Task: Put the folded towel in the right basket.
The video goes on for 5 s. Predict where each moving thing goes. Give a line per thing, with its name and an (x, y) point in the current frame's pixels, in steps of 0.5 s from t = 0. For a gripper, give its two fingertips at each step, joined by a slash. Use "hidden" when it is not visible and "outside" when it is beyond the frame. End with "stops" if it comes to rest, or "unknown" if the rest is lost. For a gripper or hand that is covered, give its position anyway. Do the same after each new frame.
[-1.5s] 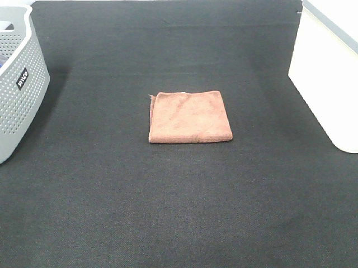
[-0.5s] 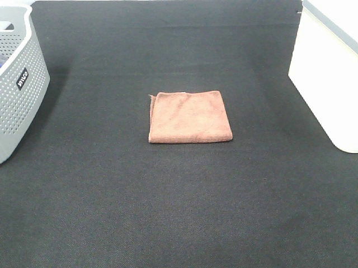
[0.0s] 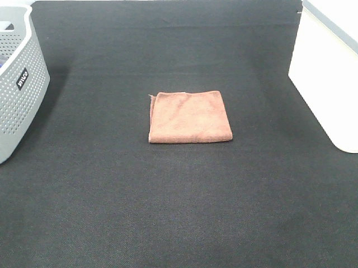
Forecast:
black robot gripper: outside outside outside outside outside outside outside outside (244, 64)/(278, 65) (226, 87)/(256, 91) (210, 112)/(236, 116)

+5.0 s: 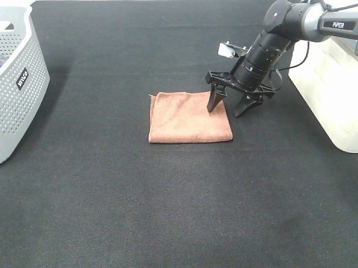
folded orange towel: (190, 118) (190, 117) (190, 116) (215, 90) (257, 46) (310, 17) (350, 10) hidden hidden hidden hidden
black robot gripper: (210, 112)/(236, 116) (210, 109)/(227, 111) (211, 107)/(218, 105) (223, 71)/(226, 70) outside outside outside outside outside outside outside

